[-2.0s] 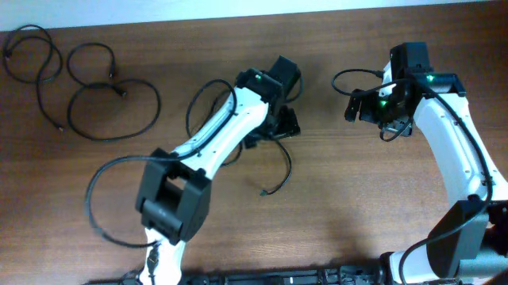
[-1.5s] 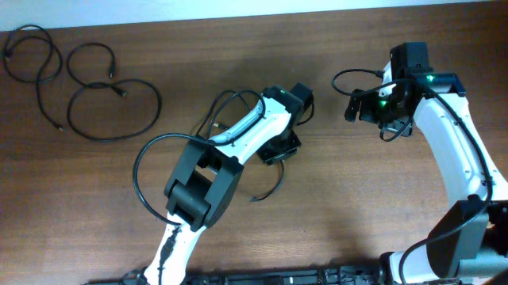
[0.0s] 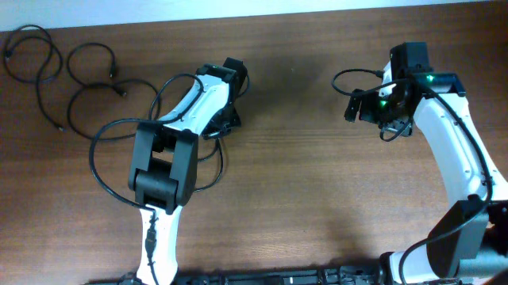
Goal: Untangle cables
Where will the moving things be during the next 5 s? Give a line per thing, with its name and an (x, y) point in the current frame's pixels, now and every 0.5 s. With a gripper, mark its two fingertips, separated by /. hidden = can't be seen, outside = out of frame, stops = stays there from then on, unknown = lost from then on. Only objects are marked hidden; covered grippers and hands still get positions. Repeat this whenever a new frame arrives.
black cable with gold-tipped plug: (193, 147) (103, 181) (62, 190) (55, 194) (52, 199) stops
robot's left gripper: (216, 137)/(216, 137) (148, 113)/(148, 113) (27, 168)/(27, 168) (36, 182)/(36, 182) (16, 187)/(24, 145) (33, 210)/(70, 163) (87, 253)/(144, 237) outside outside (112, 178)/(164, 178) (132, 163)/(177, 165)

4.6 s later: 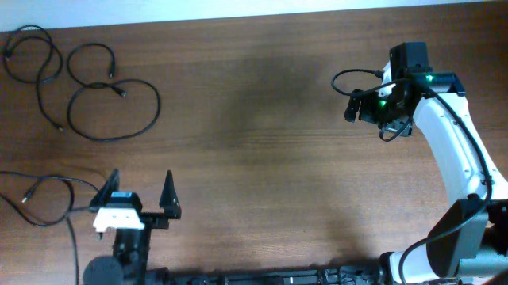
robot's left gripper: (117, 171)/(167, 171) (137, 165)/(181, 169) (141, 166)/(184, 168) stops
robot's right gripper: (346, 114)/(383, 125) (346, 114)/(383, 125) (346, 114)/(383, 125) (346, 114)/(383, 125) (348, 108)/(384, 119) (378, 102)/(422, 110) (386, 181)/(431, 181) (379, 191)/(422, 191) (367, 158)/(411, 150) (353, 155)/(396, 143) (355, 158)/(397, 149)

